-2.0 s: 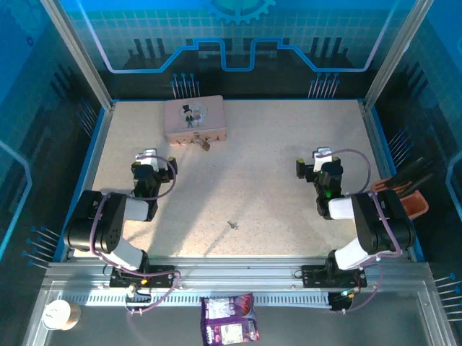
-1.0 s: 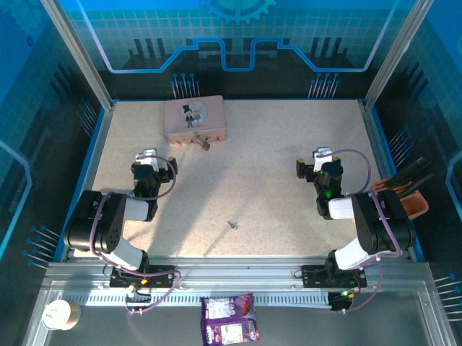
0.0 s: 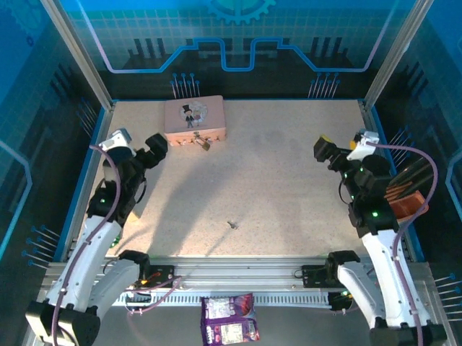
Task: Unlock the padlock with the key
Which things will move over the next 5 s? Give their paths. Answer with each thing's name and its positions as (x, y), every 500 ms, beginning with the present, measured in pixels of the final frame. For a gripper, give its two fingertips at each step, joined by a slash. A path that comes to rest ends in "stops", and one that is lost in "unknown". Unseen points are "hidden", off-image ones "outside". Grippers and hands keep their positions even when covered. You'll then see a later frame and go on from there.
robot's left gripper: (137, 150)/(159, 137) (189, 185)/(213, 183) (184, 204)/(208, 197) (180, 208)/(202, 200) (180, 208)/(202, 200) (181, 208)/(202, 200) (181, 208)/(203, 201) (180, 208)/(202, 200) (183, 212)/(206, 203) (201, 209)/(218, 199) (204, 208)/(220, 197)
robot's right gripper: (322, 136)/(348, 141) (263, 198)/(287, 193) (238, 225)/(255, 221) (230, 223)/(236, 222) (229, 224)/(234, 223) (231, 225)/(237, 224) (232, 226)/(238, 224) (232, 226)/(235, 226) (243, 228)/(243, 228) (250, 214)/(250, 215) (253, 217)/(253, 218)

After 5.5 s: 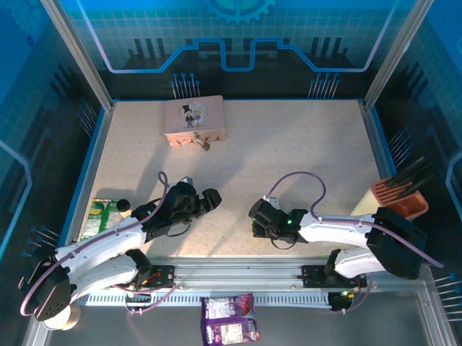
robot's left gripper: (199, 209)/(218, 198) (196, 209)/(216, 198) (194, 209)/(214, 198) (191, 208)/(212, 198) (190, 207)/(210, 197) (190, 207)/(210, 197) (190, 207)/(210, 197) (190, 207)/(210, 197) (193, 208)/(213, 198) (229, 196)/(246, 196) (240, 197)/(250, 198)
robot's right gripper: (257, 226)/(260, 226) (257, 227)/(265, 228) (257, 228)/(265, 228) (255, 229)/(263, 229) (250, 233)/(258, 232) (247, 231)/(256, 231) (249, 234)/(257, 233) (251, 234)/(253, 234) (252, 228)/(253, 228) (249, 208)/(250, 208) (244, 208)/(244, 208)

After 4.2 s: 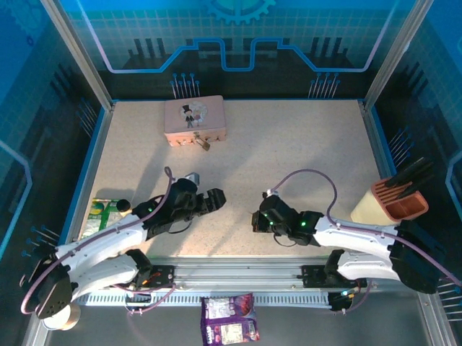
small silver key: (253, 215) (248, 212) (244, 210) (240, 207) (241, 199) (242, 192) (243, 186) (244, 186) (245, 186) (248, 183) (261, 188)
robot's left gripper: (203, 204)/(223, 197) (237, 196)/(251, 198) (242, 196)/(249, 197) (244, 196)/(246, 196) (238, 188)/(238, 188) (239, 182)/(240, 182) (244, 179)/(244, 179) (243, 178)/(243, 178) (244, 177)/(244, 177) (243, 177)/(245, 177) (197, 155)/(216, 150)
robot's right gripper: (254, 218)/(254, 218) (246, 208)/(246, 208) (243, 208)/(244, 208) (242, 207)/(242, 207) (243, 201)/(248, 204) (251, 187)/(256, 187) (244, 187)/(245, 187) (247, 188)/(247, 188) (247, 188)/(247, 188) (246, 188)/(246, 188) (268, 187)/(269, 187)

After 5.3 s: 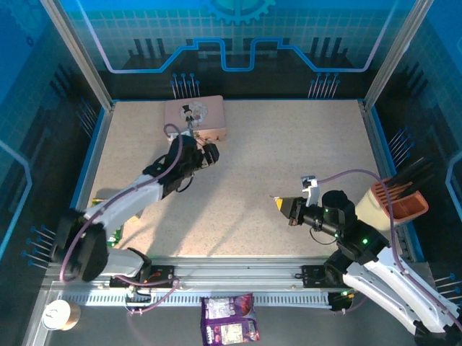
small silver key: (274, 197) (278, 204) (278, 206) (278, 209) (279, 211) (283, 212) (284, 212) (283, 210) (281, 210) (279, 210) (272, 210)
brass padlock: (203, 143) hidden hidden hidden hidden hidden hidden hidden (247, 204) stops
pink tin box: (195, 120) (195, 120) (195, 120) (195, 120) (197, 119) (205, 123) (226, 141) (251, 161) (246, 172) stops
robot's left gripper: (193, 156)/(213, 150) (192, 152)/(210, 144) (196, 146)/(210, 139) (198, 148)/(207, 143) (205, 144)/(207, 142) (220, 149)/(222, 148) (243, 166)/(245, 166) (256, 196)/(257, 197) (239, 209)/(246, 212) (230, 208)/(244, 213) (237, 205)/(250, 205)
robot's right gripper: (279, 200)/(279, 200) (282, 207)/(282, 207) (281, 212)/(282, 212) (282, 212)/(282, 212) (283, 213)/(283, 213) (287, 213)/(288, 213) (289, 213)/(289, 213) (289, 213)/(289, 213) (285, 213)/(286, 213) (284, 212)/(284, 213) (276, 213)/(276, 213)

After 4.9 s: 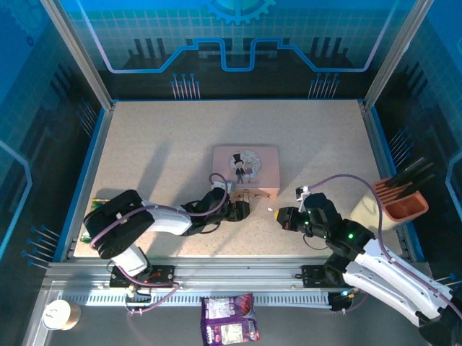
small silver key: (272, 210) (269, 210) (268, 214) (270, 217) (271, 217) (267, 216) (265, 215) (264, 213) stops
robot's left gripper: (235, 207)/(248, 207) (243, 203)/(253, 203) (248, 204)/(253, 204) (250, 204)/(251, 204) (251, 205)/(252, 204) (252, 204)/(253, 204) (253, 201)/(254, 201) stops
robot's right gripper: (277, 213)/(277, 213) (274, 212)/(275, 212) (272, 217)/(273, 217) (272, 220)/(272, 220) (272, 221)/(272, 221) (270, 218)/(270, 218) (266, 216)/(266, 217) (267, 215)/(267, 216) stops

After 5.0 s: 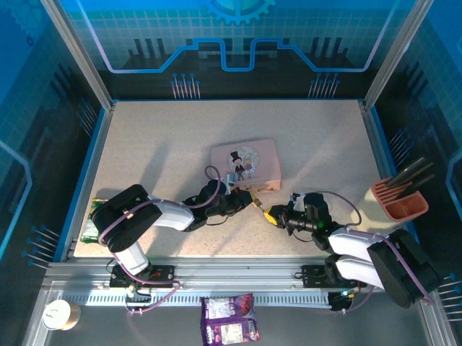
robot's right gripper: (266, 212)/(266, 213) (266, 212)/(266, 212) (267, 210)/(267, 211) (266, 210)/(267, 211) (266, 211)/(266, 211) (265, 211)/(265, 211) (264, 209)/(264, 210) (264, 210)/(264, 210) (263, 207)/(265, 211) (266, 207)/(273, 206) (260, 218)/(267, 211)

